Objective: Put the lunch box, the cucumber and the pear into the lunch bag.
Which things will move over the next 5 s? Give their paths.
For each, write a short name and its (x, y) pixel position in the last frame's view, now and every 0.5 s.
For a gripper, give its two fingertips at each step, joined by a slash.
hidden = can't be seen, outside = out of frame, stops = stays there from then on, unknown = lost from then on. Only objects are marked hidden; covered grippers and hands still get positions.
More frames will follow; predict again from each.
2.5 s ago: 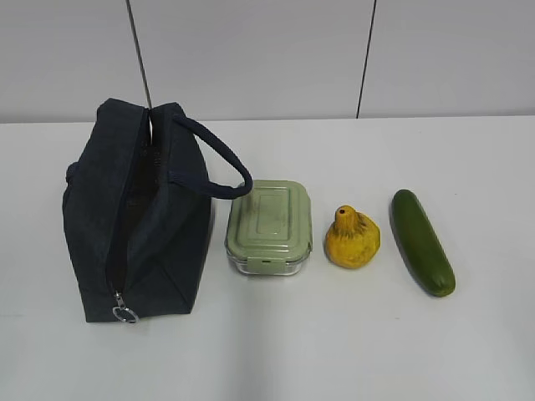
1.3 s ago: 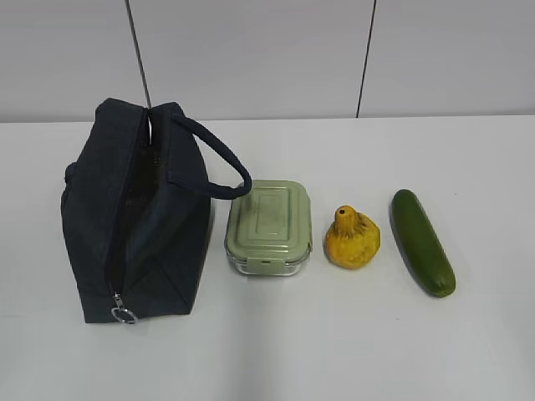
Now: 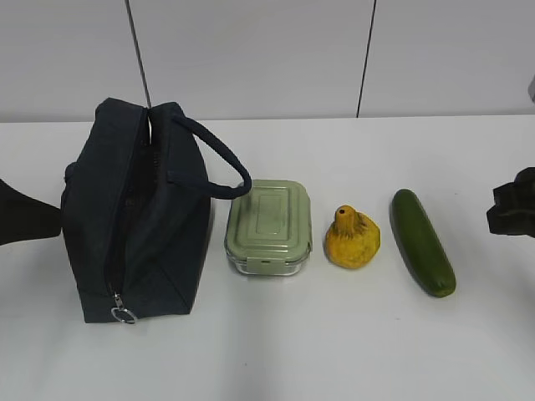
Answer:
green cucumber: (422, 243) (422, 243) (422, 243) (422, 243) (422, 243) (422, 240) (395, 200) (206, 91) (125, 108) (155, 165) (150, 170)
robot's left gripper: (33, 222)/(59, 222) (51, 208)/(76, 208) (83, 217)/(97, 216) (92, 219)/(92, 219) (91, 216)/(91, 216) stops
robot's right gripper: (494, 225)/(527, 222) (472, 229)/(504, 226) (460, 226)/(490, 223) (432, 200)/(465, 197) (398, 205)/(435, 201) (400, 243)/(437, 237) (395, 197)/(423, 193) (201, 54)/(227, 68) (93, 104)/(124, 113) (134, 175)/(171, 174) (153, 128)/(197, 123)

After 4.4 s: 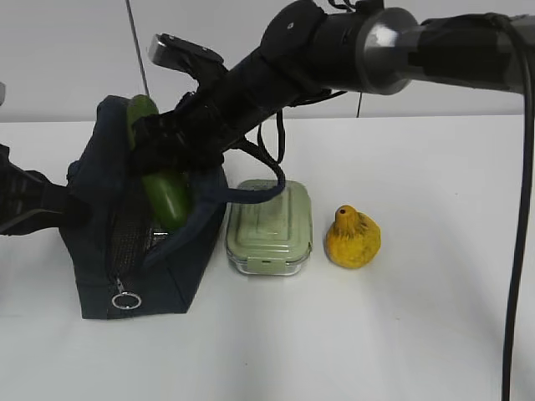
yellow pear: (352, 239) (352, 239) (352, 239) (352, 239) (352, 239) (351, 232) (271, 176) (151, 140) (163, 206) hidden hidden
robot's right gripper: (136, 167)/(165, 167) (120, 139)/(166, 139) (267, 124)/(305, 113) (332, 198)/(370, 181) (328, 207)/(364, 189) (345, 236)/(364, 225) (313, 144)/(326, 137) (137, 133)/(152, 129) (165, 199)/(191, 187) (216, 144)/(250, 130) (339, 196)/(361, 209)

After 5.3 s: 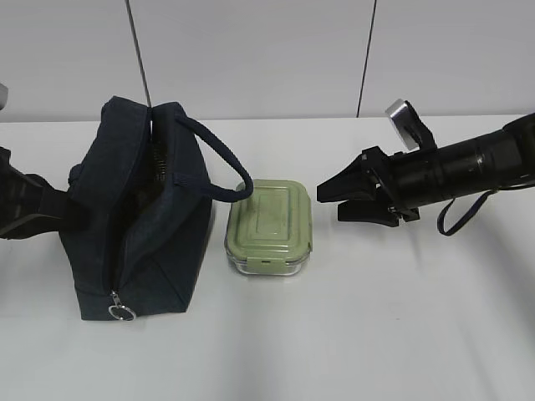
green-lidded lunch box: (268, 227) (268, 227) (265, 227) (263, 162) (262, 97) (251, 78) (228, 120) (206, 161) (182, 193) (161, 209) (167, 213)
robot's right gripper: (320, 196)/(337, 213) (294, 201)/(312, 217) (282, 219)/(303, 232) (282, 221)/(296, 232) (306, 131)/(320, 142) (271, 27)/(289, 40) (249, 45)/(268, 56) (158, 132)/(182, 135) (176, 190)/(199, 187) (106, 109)/(141, 108) (185, 126)/(217, 122)

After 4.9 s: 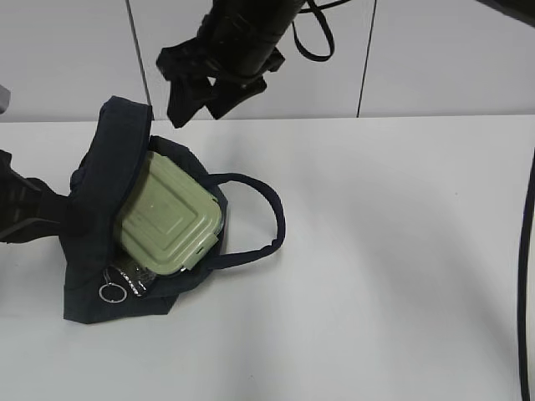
dark blue lunch bag: (140, 219) (140, 219) (140, 219) (140, 219) (140, 219) (148, 214) (166, 202) (204, 190) (226, 194) (246, 200) (248, 200)
green-lidded lunch box: (167, 213) (167, 214) (167, 215) (167, 216) (167, 216) (169, 216) (173, 216) (218, 210) (239, 210) (255, 210) (257, 211)
robot's left gripper: (92, 224)/(92, 224) (92, 224)/(92, 224) (92, 224)/(92, 224) (92, 224)/(92, 224) (92, 224)/(92, 224) (93, 225)/(93, 225) (101, 191)/(101, 191) (157, 175)/(157, 175) (211, 180)/(215, 180) (199, 172)/(216, 174) (169, 149)/(187, 154)
robot's right gripper: (173, 122)/(206, 116) (193, 186)/(219, 189) (201, 191)/(225, 190) (255, 181)/(276, 175) (246, 197)/(266, 192) (246, 187)/(247, 186) (228, 70)/(229, 71) (291, 73)/(292, 73) (334, 94)/(338, 95) (325, 61)/(347, 68) (379, 39)/(405, 41)

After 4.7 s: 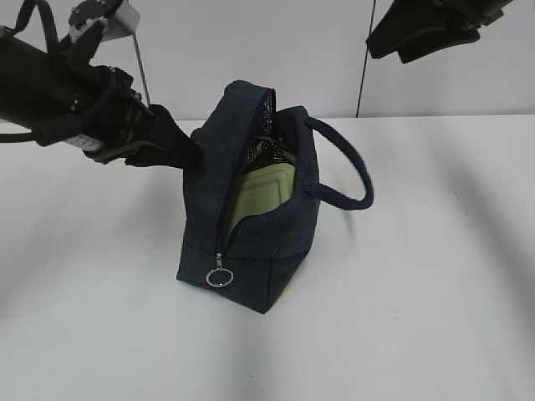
robot's left gripper: (189, 158)/(206, 161) (156, 145)/(175, 151) (120, 170)/(138, 176) (90, 203)/(108, 210) stops
robot's right gripper: (363, 54)/(387, 58) (373, 63)/(395, 60) (308, 210)/(326, 194) (282, 297)/(294, 281) (271, 300)/(283, 285) (277, 316)/(290, 300) (271, 351)/(284, 330) (306, 303)/(322, 288) (279, 311)/(293, 292) (231, 325)/(255, 293) (223, 312)/(250, 283)

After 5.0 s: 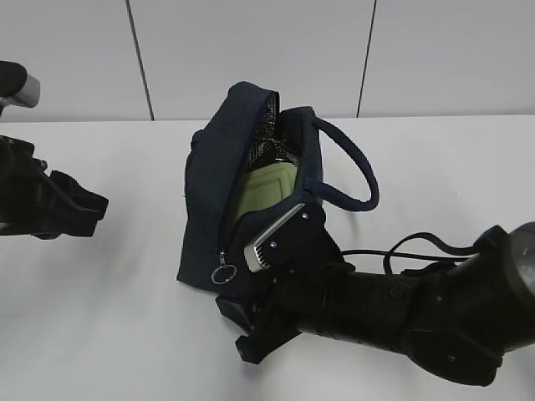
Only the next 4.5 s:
robot's right gripper: (221, 311)/(249, 281) (208, 298)/(236, 271) (202, 304)/(231, 279) (197, 305)/(227, 281) (192, 331)/(217, 306) (199, 348)/(222, 324) (207, 310)/(226, 289) (225, 306)/(251, 283) (208, 299)/(241, 275) (194, 299)/(227, 277)

